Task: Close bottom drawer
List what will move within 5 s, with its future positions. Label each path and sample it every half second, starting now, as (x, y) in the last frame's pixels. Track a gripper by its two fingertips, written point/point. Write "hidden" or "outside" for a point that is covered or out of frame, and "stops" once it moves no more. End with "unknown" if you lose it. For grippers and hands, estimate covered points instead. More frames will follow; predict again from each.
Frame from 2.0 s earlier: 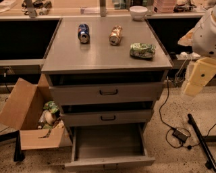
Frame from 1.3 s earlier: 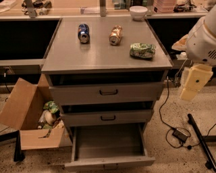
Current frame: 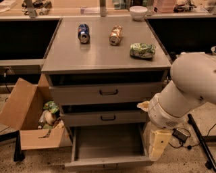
robot gripper with yellow fingers: (137, 106)/(153, 159) (136, 115)/(150, 165) (134, 125)/(148, 168) (131, 134)/(145, 171) (128, 143)/(142, 172) (128, 144)/(143, 172) (129, 146)/(144, 172) (129, 152)/(140, 172) (129, 165)/(134, 172) (129, 171)/(131, 172) (128, 172)/(130, 172)

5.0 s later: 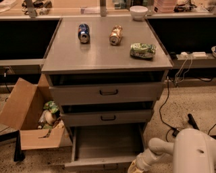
grey drawer with black handle: (109, 147) (109, 147) (109, 147) (109, 146) (109, 146) (109, 145) (109, 143) (109, 142) (108, 140) stops
robot gripper with yellow fingers: (128, 172)/(130, 172) (127, 171)/(128, 172) (127, 170)/(128, 172) (127, 170)/(128, 172) (127, 170)/(128, 172) (126, 167)/(129, 172) (126, 160)/(133, 172) (126, 159)/(132, 172) (125, 157)/(131, 172) (125, 161)/(127, 167) (126, 161)/(126, 163)

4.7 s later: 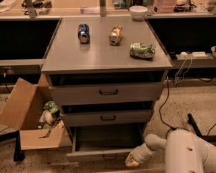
grey drawer with black handle: (108, 140) (108, 139) (108, 138) (108, 138) (108, 137) (108, 136) (108, 132) stops
robot gripper with yellow fingers: (126, 162)/(126, 165) (126, 160)/(127, 162) (126, 157)/(127, 159) (126, 157)/(127, 159) (127, 157)/(127, 159) (126, 154)/(128, 163) (127, 146)/(133, 170) (126, 146)/(131, 168) (127, 147)/(128, 158) (127, 148)/(128, 150) (127, 146)/(128, 148)

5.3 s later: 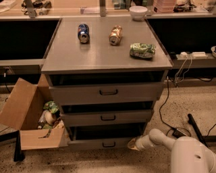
grey drawer with black handle: (108, 130) (108, 130) (108, 130) (108, 130) (107, 128) (107, 127) stops
robot gripper with yellow fingers: (128, 145)/(128, 147) (128, 144)/(128, 150) (128, 144)/(129, 152) (128, 142)/(129, 153) (128, 140)/(129, 151) (128, 137)/(129, 148) (128, 139)/(128, 141) (128, 138)/(128, 140) (128, 138)/(128, 140) (128, 138)/(128, 142) (128, 137)/(128, 146)

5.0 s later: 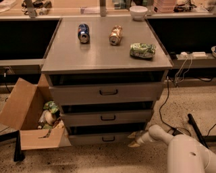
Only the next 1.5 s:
robot gripper with yellow fingers: (128, 137)/(128, 146) (129, 133)/(131, 154) (130, 131)/(132, 155) (131, 130)/(134, 156)

